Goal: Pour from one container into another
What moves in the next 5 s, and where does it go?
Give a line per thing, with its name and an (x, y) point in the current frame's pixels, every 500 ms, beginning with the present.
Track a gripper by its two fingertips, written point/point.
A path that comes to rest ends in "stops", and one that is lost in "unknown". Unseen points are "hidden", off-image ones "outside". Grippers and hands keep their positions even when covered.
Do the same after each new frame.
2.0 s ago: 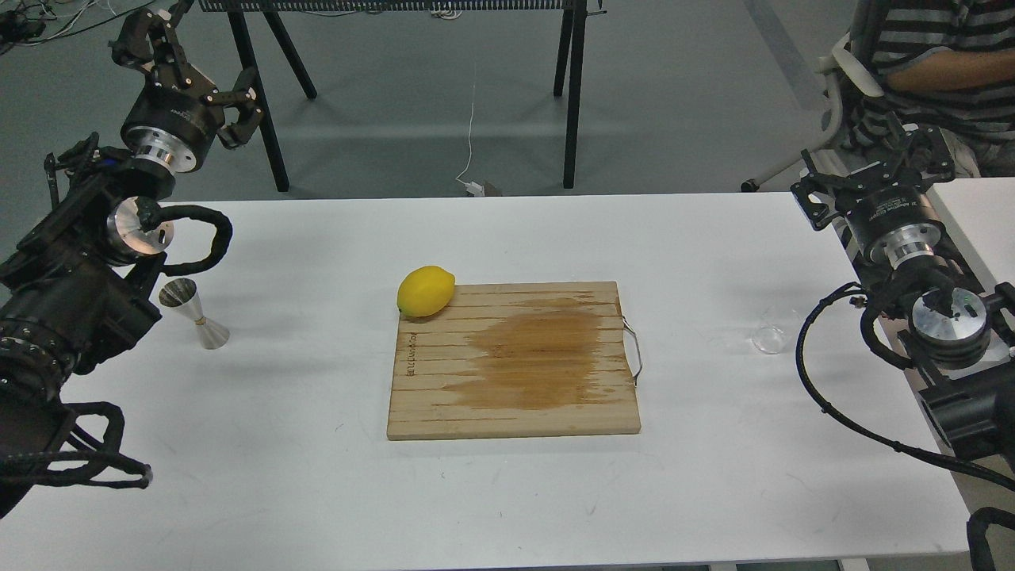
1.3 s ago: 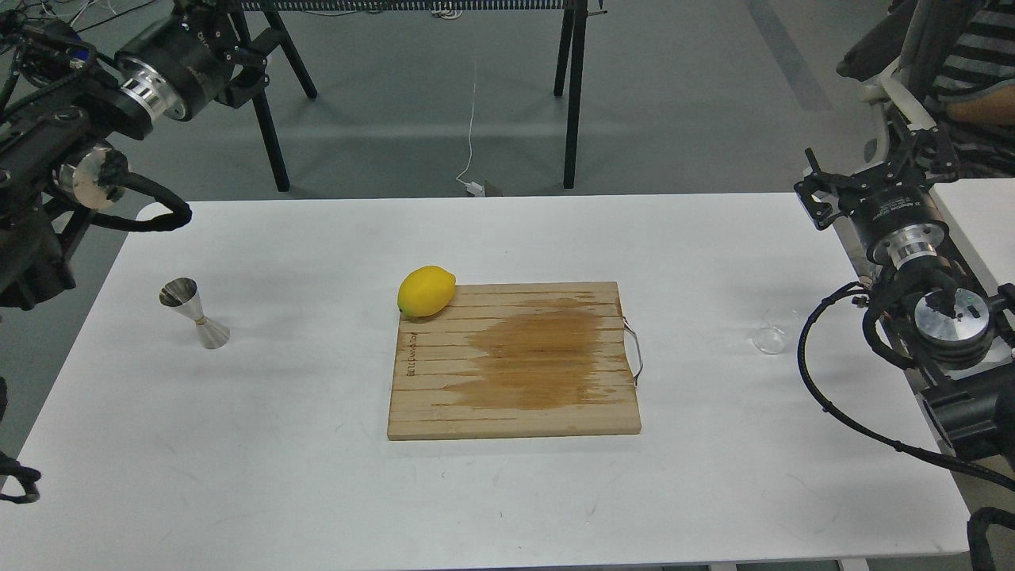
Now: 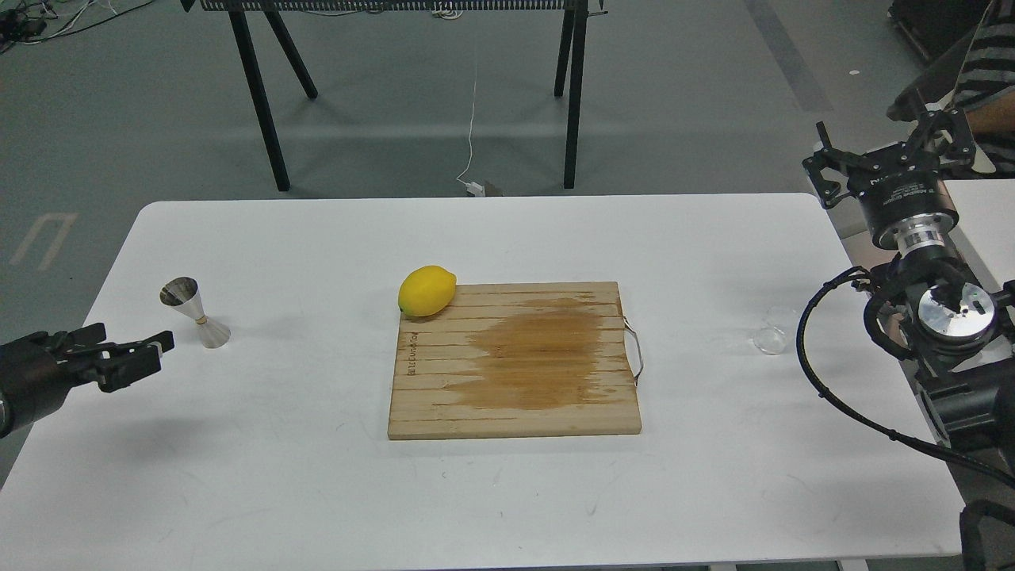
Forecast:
steel jigger: (193, 314) (193, 314) (193, 314) (193, 314) (193, 314) (193, 314) (189, 277) (184, 210) (426, 197) (547, 296) (547, 314)
robot's left gripper: (168, 343)/(105, 333) (179, 365)/(116, 375) (194, 325)/(133, 337) (216, 323)/(157, 334) (224, 312)/(167, 324) (212, 312)/(180, 318) (201, 306)/(199, 307) (203, 204)/(202, 204) (449, 195)/(448, 194) (564, 312)/(563, 311) (569, 318)/(568, 316)
robot's right gripper: (914, 92)/(828, 122) (917, 97)/(831, 125) (913, 102)/(828, 130) (916, 102)/(831, 130) (915, 105)/(830, 133) (915, 104)/(830, 133) (917, 103)/(832, 131) (923, 98)/(837, 126) (927, 98)/(844, 129) (930, 100)/(847, 135) (918, 106)/(838, 142)

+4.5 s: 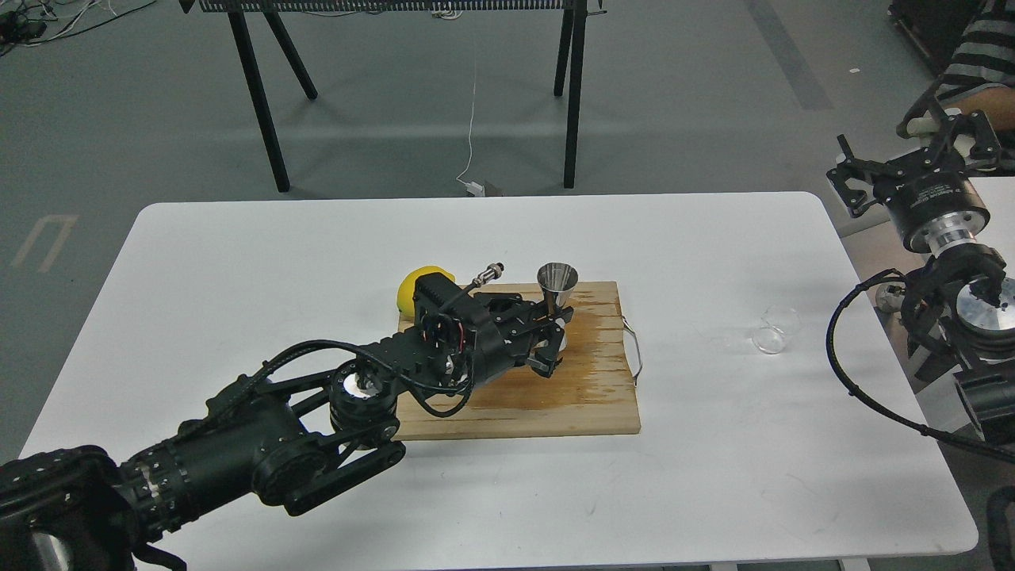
steel jigger: (557, 306) (547, 315) (539, 325) (535, 338) stops
robot's left gripper: (567, 312)/(566, 312) (565, 319)/(563, 317) (557, 337)/(540, 325) (560, 352)/(522, 323) (568, 354)/(526, 320) (539, 356)/(496, 322) (441, 340)/(396, 306) (252, 194)/(211, 215) (174, 78)/(216, 142) (172, 64)/(224, 126) (174, 66)/(225, 129)
robot's right gripper: (930, 100)/(847, 135) (918, 105)/(838, 141) (921, 101)/(839, 138) (920, 99)/(839, 135) (920, 98)/(838, 134) (922, 97)/(840, 133) (924, 95)/(842, 131) (905, 89)/(826, 129) (909, 67)/(826, 116) (984, 169)/(890, 208) (926, 320)/(848, 327)

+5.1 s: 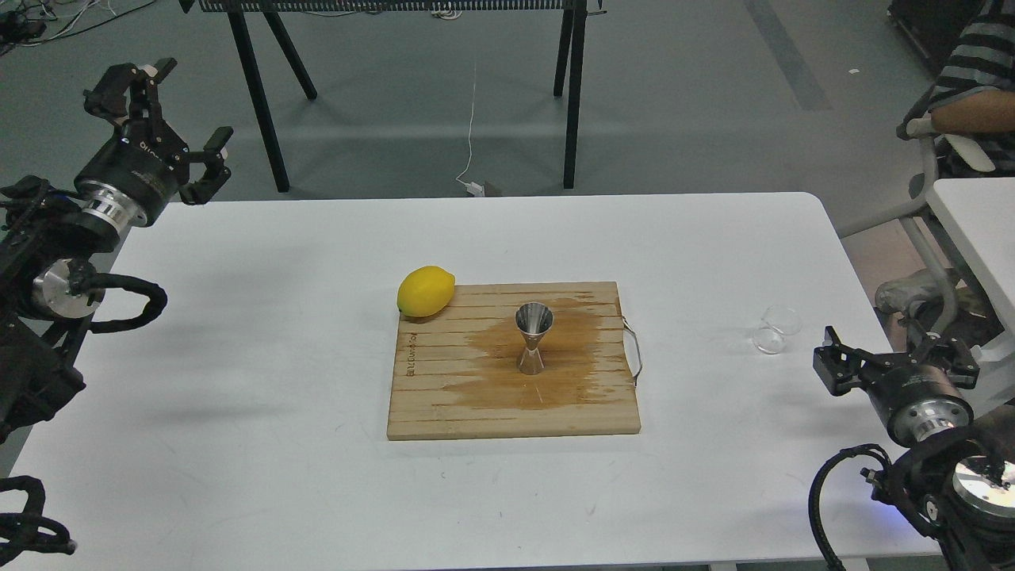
small clear glass cup: (774, 330) (774, 330) (774, 330) (774, 330) (774, 330) (775, 328) (763, 318) (704, 277) (632, 250) (582, 259) (565, 269)
robot's right gripper: (910, 325)/(833, 329) (832, 330)/(766, 335) (809, 330)/(750, 336) (809, 327)/(753, 331) (805, 327)/(756, 330) (790, 323)/(762, 325) (775, 313)/(753, 314) (708, 261)/(685, 267) (626, 234)/(603, 245) (596, 242)/(575, 258) (572, 253)/(554, 272)

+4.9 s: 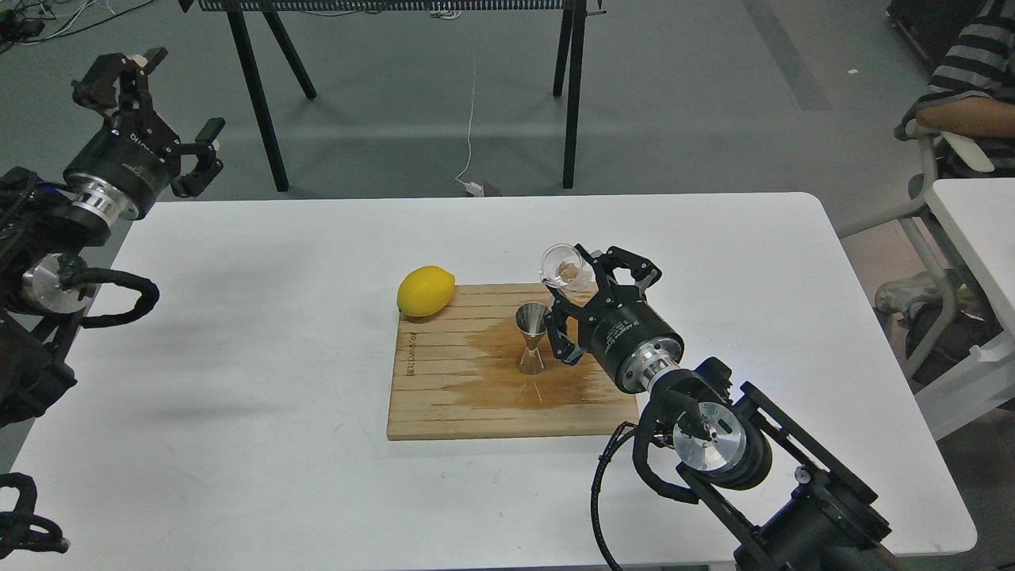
small clear glass cup: (566, 268) (555, 281) (541, 287) (555, 287) (553, 293) (557, 289) (552, 287) stops
robot's right gripper: (576, 252)/(557, 270) (565, 260)/(552, 282) (549, 262)/(541, 285) (560, 261)/(554, 284) (557, 267)/(554, 289) (562, 263)/(560, 285) (555, 261)/(554, 283) (547, 255)/(547, 277) stops

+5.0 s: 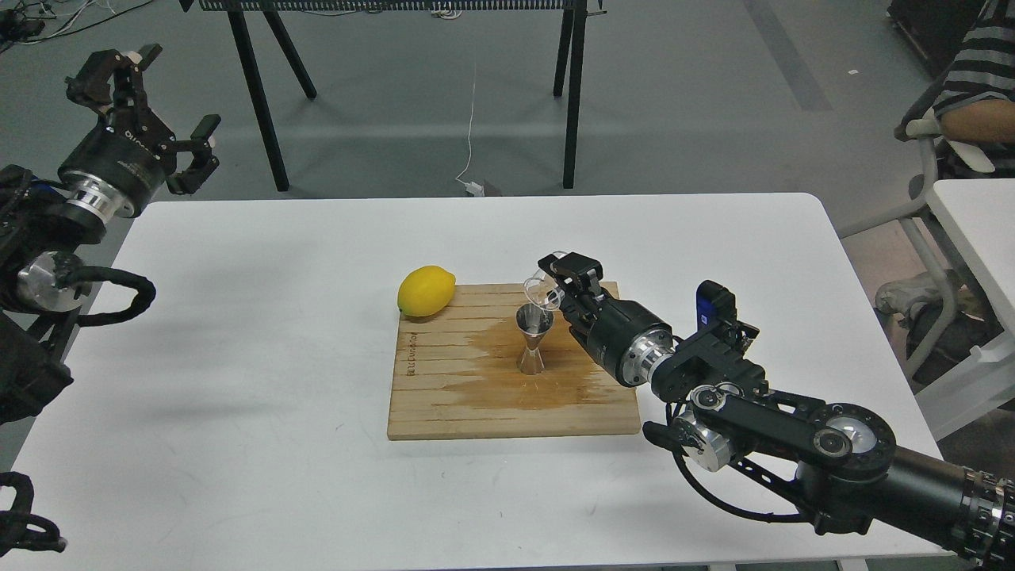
small clear glass cup: (546, 289) (543, 286) (537, 284) (530, 281) (531, 279) (586, 240) (756, 203) (821, 280) (789, 308) (765, 309) (761, 313)
robot's left gripper: (158, 50)/(212, 114) (150, 47)/(205, 112) (149, 39)/(205, 105) (143, 37)/(199, 103) (141, 33)/(198, 100) (140, 32)/(197, 99) (141, 21)/(198, 89) (138, 15)/(196, 84) stops
robot's right gripper: (547, 263)/(551, 283) (546, 255)/(552, 275) (533, 262)/(541, 280) (523, 267)/(533, 284) (524, 265)/(534, 281) (572, 210)/(574, 232) (762, 179)/(734, 194) (825, 282)/(797, 283) (799, 301)/(773, 301) (786, 307)/(742, 306) (795, 310)/(735, 308)

